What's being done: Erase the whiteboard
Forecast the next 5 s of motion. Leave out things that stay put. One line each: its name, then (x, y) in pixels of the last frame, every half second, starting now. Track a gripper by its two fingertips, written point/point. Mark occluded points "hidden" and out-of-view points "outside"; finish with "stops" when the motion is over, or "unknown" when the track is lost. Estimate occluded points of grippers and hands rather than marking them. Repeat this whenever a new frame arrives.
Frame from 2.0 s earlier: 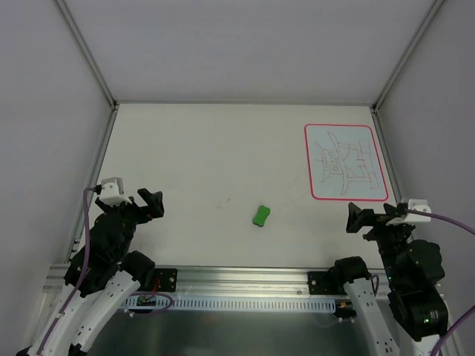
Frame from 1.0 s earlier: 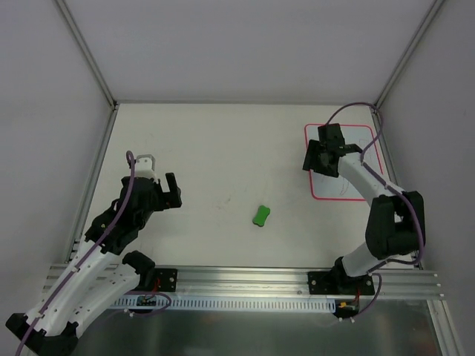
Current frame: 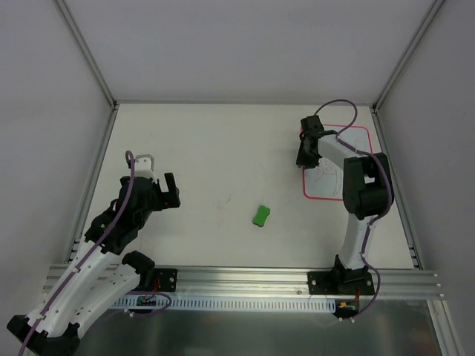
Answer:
red-framed whiteboard: (338, 162) (303, 170) (296, 171) (296, 171) (296, 171) (293, 171) (260, 176) (238, 189) (237, 205) stops
green eraser: (261, 216) (261, 217) (260, 217) (260, 217) (260, 217) (260, 217) (257, 225) (260, 239) (273, 254) stops
robot's right gripper: (300, 166)/(303, 167) (258, 179)/(258, 179) (237, 195)/(240, 193) (260, 173)/(271, 171) (258, 176)/(266, 174) (254, 174)/(256, 174) (223, 183)/(223, 183) (202, 216)/(203, 215) (222, 241)/(228, 234) (261, 243)/(278, 234) (265, 252)/(281, 247)

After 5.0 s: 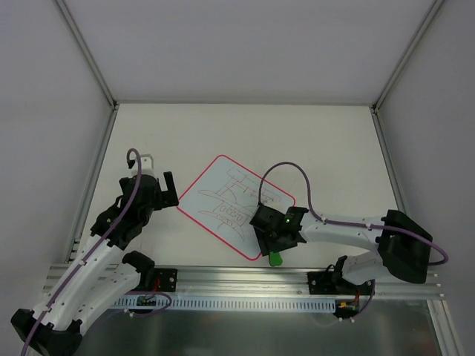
red-framed whiteboard: (237, 205) (237, 205) (237, 205) (237, 205) (237, 205) (237, 205) (237, 206) (243, 206) (251, 205) (257, 203) (260, 202)
green eraser: (274, 254) (274, 255) (274, 255) (274, 253) (253, 229) (250, 225) (251, 225) (259, 222) (255, 214) (238, 205) (276, 208)
robot's left gripper: (145, 193)/(173, 189) (145, 193)/(174, 190) (146, 194)/(174, 190) (146, 194)/(174, 190) (155, 197)/(183, 195) (169, 192)/(191, 188) (175, 197)/(190, 194) (186, 207)/(188, 206) (198, 213)/(199, 213) (202, 213)/(203, 213) (204, 213)/(205, 213)
robot's right gripper: (265, 252)/(281, 247) (265, 251)/(276, 248) (265, 253)/(276, 251) (269, 254)/(276, 252) (248, 226)/(256, 224) (243, 221)/(250, 219) (245, 223)/(252, 221) (256, 221)/(263, 220) (247, 210)/(254, 209) (234, 203)/(241, 202) (279, 205)/(286, 205)

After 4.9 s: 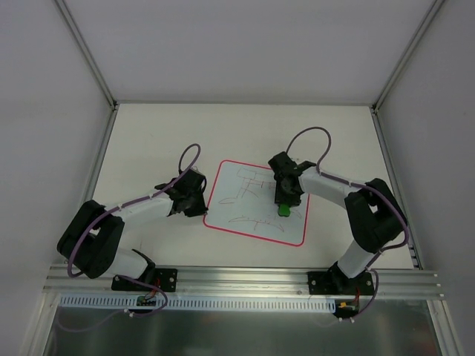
green eraser: (284, 207) (228, 214) (238, 215) (249, 217) (250, 219) (256, 221) (242, 222) (226, 221) (256, 206) (242, 199) (220, 202)
robot's right gripper: (280, 204)/(287, 205) (225, 212)/(232, 211) (277, 214)/(284, 215) (258, 216)/(265, 216) (260, 221)/(267, 222) (290, 227)/(298, 229) (232, 221)/(239, 220) (222, 219)/(229, 220) (256, 203)/(263, 205) (243, 195)/(250, 195) (212, 204)/(219, 203)

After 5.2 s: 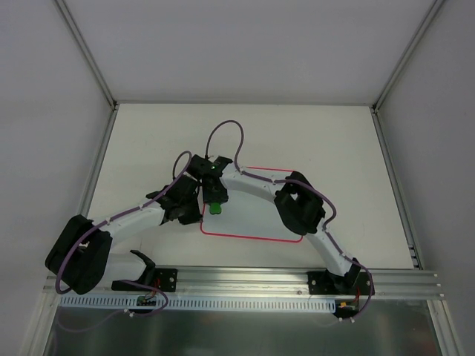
green eraser: (215, 204) (243, 200) (232, 211) (226, 218) (224, 222) (224, 222) (227, 221) (241, 219) (247, 219) (233, 220) (235, 211)
robot's left gripper: (201, 220)/(201, 220) (201, 220)/(201, 220) (200, 221)/(200, 220) (198, 221)/(198, 221) (192, 222)/(194, 221) (194, 228)/(200, 225) (201, 225)/(202, 225) stops
robot's right gripper: (212, 203)/(219, 203) (240, 199)/(247, 200) (224, 214)/(231, 214) (223, 217)/(230, 217) (221, 221)/(228, 221) (221, 220)/(228, 221) (223, 220)/(230, 220) (248, 216)/(255, 218) (237, 217)/(244, 217) (228, 219)/(235, 219) (235, 206)/(242, 208)

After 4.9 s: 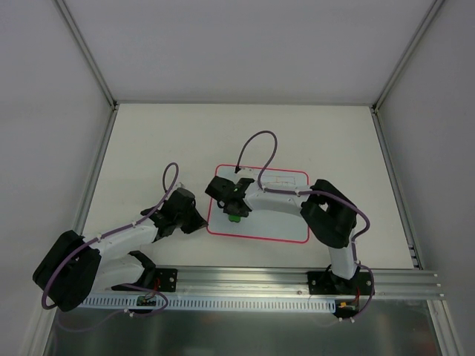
green eraser: (236, 213) (231, 205) (225, 202) (253, 198) (242, 207) (229, 216) (267, 203) (285, 197) (287, 197) (261, 194) (280, 195)
robot's left gripper: (205, 224)/(205, 224) (205, 224)/(205, 224) (205, 224)/(205, 224) (205, 224)/(205, 224) (201, 226)/(202, 225) (192, 229)/(196, 227) (197, 209)/(209, 206) (202, 205)/(211, 204) (206, 203)/(207, 203) stops
robot's right gripper: (233, 209)/(240, 210) (227, 202)/(234, 202) (214, 200)/(221, 200) (243, 194)/(250, 196) (249, 203)/(256, 205) (214, 218)/(221, 218) (267, 199)/(274, 200) (281, 196)/(288, 196) (290, 196)/(297, 198) (257, 191)/(263, 191) (282, 193)/(289, 196)

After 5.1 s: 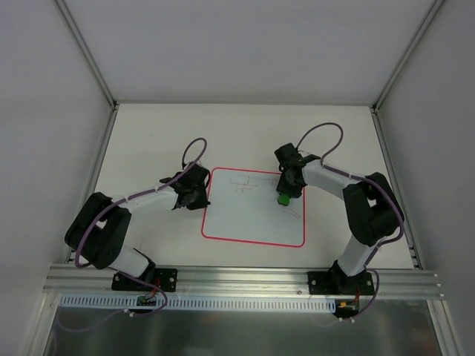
red-framed whiteboard: (255, 206) (243, 208) (244, 208) (244, 209) (243, 209) (240, 210) (238, 210) stops
green eraser: (286, 195) (257, 197) (271, 199) (259, 203) (280, 207) (270, 207) (261, 208) (270, 211) (270, 213) (279, 212) (278, 205)
robot's left gripper: (204, 206)/(204, 206) (193, 210)/(194, 210) (193, 211)/(194, 211) (193, 211)/(193, 211) (192, 211)/(193, 211) (188, 213)/(188, 213) stops
robot's right gripper: (282, 194)/(288, 196) (254, 196)/(261, 196) (274, 197)/(281, 199) (250, 202)/(257, 202) (279, 206)/(286, 209) (254, 204)/(261, 205) (270, 209)/(277, 211) (274, 212)/(281, 214) (268, 212)/(275, 214) (276, 214)/(283, 216) (275, 200)/(281, 201)

